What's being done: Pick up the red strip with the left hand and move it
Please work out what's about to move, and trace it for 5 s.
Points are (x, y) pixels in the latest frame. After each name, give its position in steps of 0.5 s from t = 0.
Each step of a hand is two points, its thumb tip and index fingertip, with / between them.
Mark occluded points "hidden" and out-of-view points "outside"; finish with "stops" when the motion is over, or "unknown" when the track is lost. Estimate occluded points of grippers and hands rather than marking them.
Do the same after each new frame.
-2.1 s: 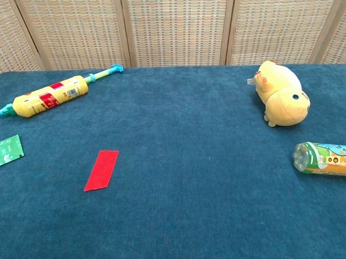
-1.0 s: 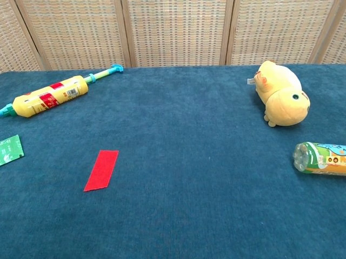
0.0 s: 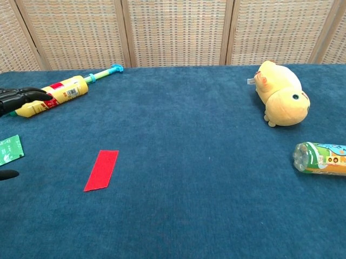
left robot hand: (18, 173)/(52, 98) (56, 175)/(86, 117) (68, 185)/(96, 131) (81, 190)/(108, 138) (93, 194)/(118, 144) (95, 183)/(117, 139) (90, 165)/(112, 132) (89, 172)/(110, 137) (90, 185)/(113, 132) (93, 189)/(116, 136) (95, 189)/(116, 142)

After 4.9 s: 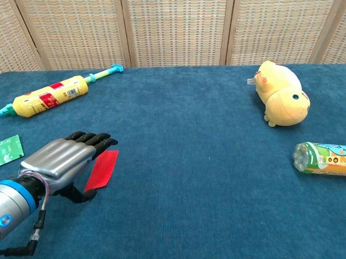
red strip: (102, 170) (103, 166) (103, 166) (103, 166) (103, 166) (102, 164) (99, 159) (97, 147) (96, 129) (95, 96) (96, 58)
left robot hand: (96, 190)/(117, 142) (90, 183)/(112, 141) (90, 183)/(106, 160) (90, 182)/(93, 176) (89, 180)/(92, 175) (89, 172)/(92, 170) (88, 156)/(90, 153) (86, 137)/(88, 134) (84, 116)/(86, 114) (81, 86)/(83, 82) (73, 41)/(76, 36)

